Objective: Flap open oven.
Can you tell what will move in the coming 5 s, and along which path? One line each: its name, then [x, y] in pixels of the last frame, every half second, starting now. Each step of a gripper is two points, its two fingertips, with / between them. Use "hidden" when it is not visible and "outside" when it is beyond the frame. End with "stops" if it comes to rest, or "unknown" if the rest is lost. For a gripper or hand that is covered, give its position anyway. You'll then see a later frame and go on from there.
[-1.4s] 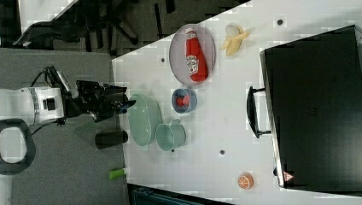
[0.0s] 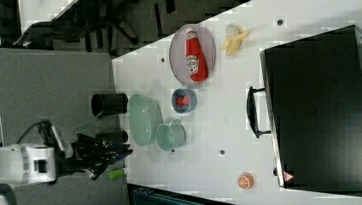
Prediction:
oven door with black handle: [267, 112] [267, 112] [267, 112] [267, 112] [267, 112] [267, 112] [266, 111] [262, 111] [258, 111] stops
black robot gripper: [132, 151]/[130, 146] [159, 143]/[155, 139] [197, 133]/[193, 130] [234, 124]/[230, 121] [247, 122]/[243, 119] [260, 120]/[256, 117] [267, 117]/[264, 115] [260, 116]/[256, 114] [252, 114]/[249, 113] [248, 116]/[245, 115] [241, 115]/[238, 115]

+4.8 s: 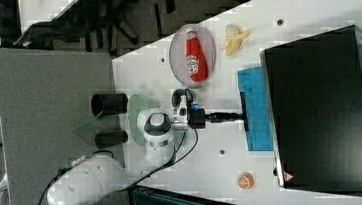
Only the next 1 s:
black robot gripper: [245, 117]/[242, 117] [235, 113]/[233, 112] [226, 109]/[223, 107]

